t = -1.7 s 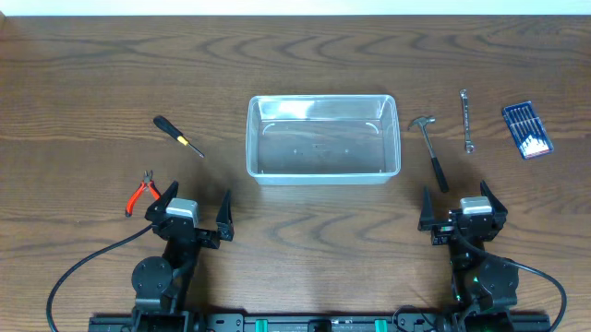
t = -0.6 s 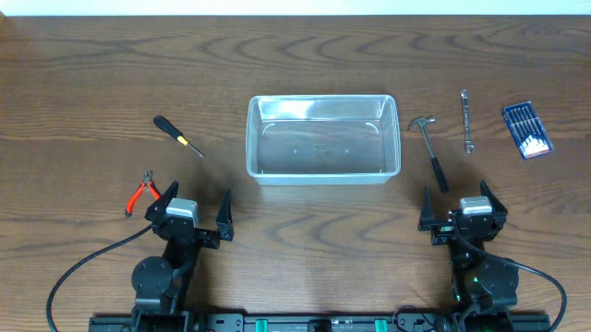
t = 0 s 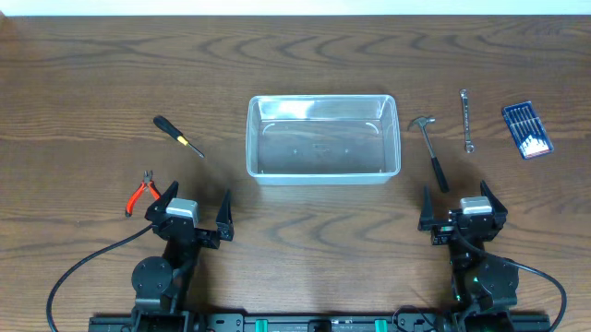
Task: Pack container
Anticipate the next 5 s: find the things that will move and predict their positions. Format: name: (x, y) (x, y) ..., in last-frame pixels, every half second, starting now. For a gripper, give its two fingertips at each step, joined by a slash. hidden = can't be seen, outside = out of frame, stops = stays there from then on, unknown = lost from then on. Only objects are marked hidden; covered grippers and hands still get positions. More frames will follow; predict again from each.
robot's left gripper: (180, 183)/(228, 193) (180, 184)/(227, 192) (167, 175)/(217, 177) (166, 166)/(216, 165) (162, 179)/(212, 176) stops
robot's right gripper: (427, 187)/(480, 183) (430, 180)/(478, 183) (457, 137)/(517, 140) (444, 123)/(495, 121) (433, 124)/(478, 115) (425, 138)/(467, 127) (412, 141)/(451, 131) (409, 137)/(446, 127) (409, 136)/(446, 125) (409, 137)/(446, 126) (410, 141)/(447, 131)

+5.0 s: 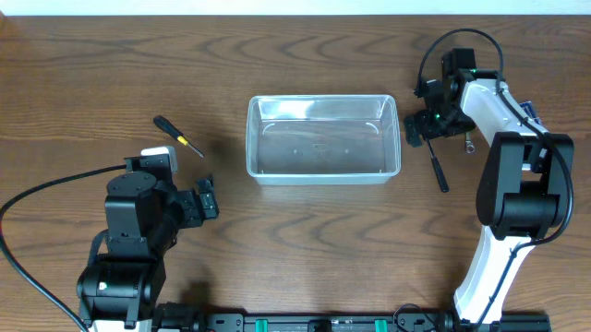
small hammer with black handle: (431, 152) (433, 152) (435, 152) (429, 149) (404, 136) (379, 123) (350, 143) (343, 160) stops
robot's right gripper: (410, 141)/(447, 131) (419, 139)/(440, 133) (426, 136)/(430, 135) (427, 136)/(428, 136) (432, 113)/(433, 113) (367, 92)/(367, 91) (320, 141)/(320, 140) (320, 165)/(323, 149) (314, 104)/(328, 76) (476, 59)/(525, 63) (451, 106)/(492, 108)

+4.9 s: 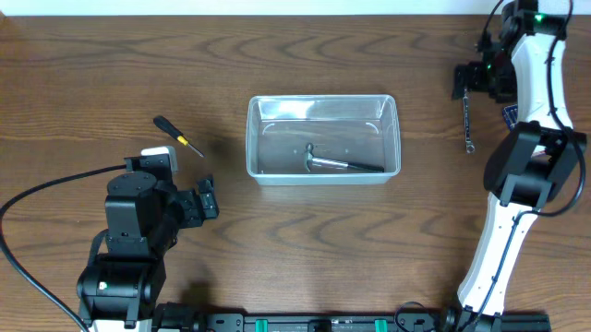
silver wrench: (466, 121) (466, 121) (466, 121) (465, 120) (457, 113) (402, 99) (330, 106) (331, 143) stops
robot's right gripper: (454, 99)/(496, 102) (449, 117)/(484, 114) (462, 117)/(472, 116) (465, 117)/(469, 116) (463, 116)/(465, 116) (406, 52)/(408, 51) (317, 123)/(317, 122) (329, 145)/(332, 131) (330, 111)/(339, 86) (531, 83)/(586, 66) (521, 115)/(565, 105)

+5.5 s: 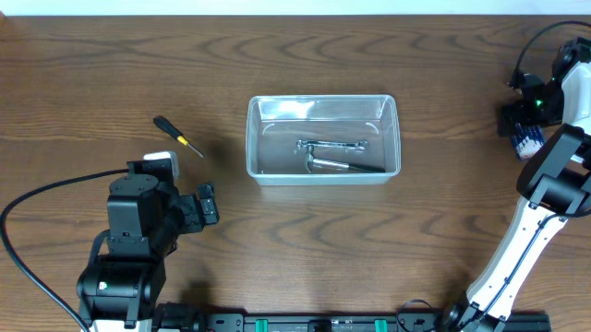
blue precision screwdriver set case: (525, 130) (522, 131) (520, 131) (460, 95) (328, 80) (319, 132) (321, 133) stops
robot's left gripper: (161, 188)/(211, 184) (161, 188)/(211, 184) (161, 188)/(211, 184) (161, 188)/(211, 184) (161, 188)/(211, 184) (161, 188)/(211, 184) (161, 188)/(211, 184) (156, 190)/(206, 181) (123, 111)/(166, 77) (149, 137)/(178, 106) (162, 144)/(190, 116)
robot's right gripper: (504, 133)/(542, 125) (508, 132)/(538, 125) (508, 130)/(534, 125) (455, 79)/(480, 69) (299, 102)/(307, 70) (311, 146)/(316, 120) (312, 157)/(318, 126) (307, 137)/(317, 98) (459, 10)/outside (481, 51)/(533, 50) (478, 60)/(530, 58)

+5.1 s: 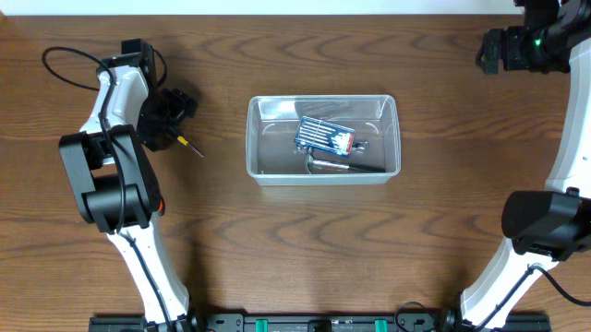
black and yellow screwdriver: (178, 136) (178, 136) (178, 136) (178, 136) (178, 136) (178, 136) (177, 137) (173, 128) hidden hidden (306, 164)
robot's left gripper: (163, 145)/(190, 117) (164, 146)/(191, 118) (161, 147)/(189, 119) (161, 147)/(187, 121) (162, 148)/(186, 122) (167, 143)/(181, 128) (171, 139)/(177, 133) (172, 132)/(173, 131) (231, 57)/(234, 58) (327, 115)/(327, 117) (317, 160)/(317, 162)
robot's right gripper: (478, 60)/(530, 58) (481, 63)/(534, 60) (481, 65)/(534, 62) (481, 66)/(534, 63) (480, 69)/(533, 67) stops

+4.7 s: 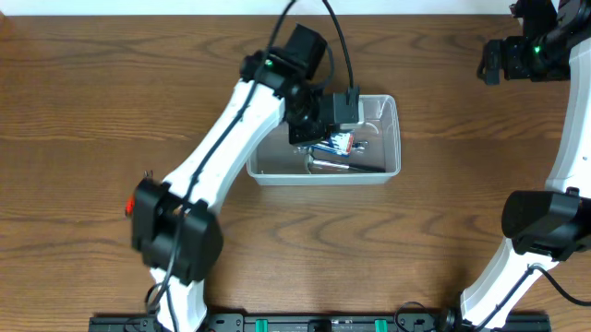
robot's left gripper: (328, 132)/(328, 134) (315, 161)/(315, 166) (310, 152)/(311, 172) (182, 105)/(221, 134) (133, 158)/(181, 159) (121, 181)/(173, 180) (146, 197)/(187, 183) (147, 196)/(182, 173) (142, 197)/(176, 173) stops

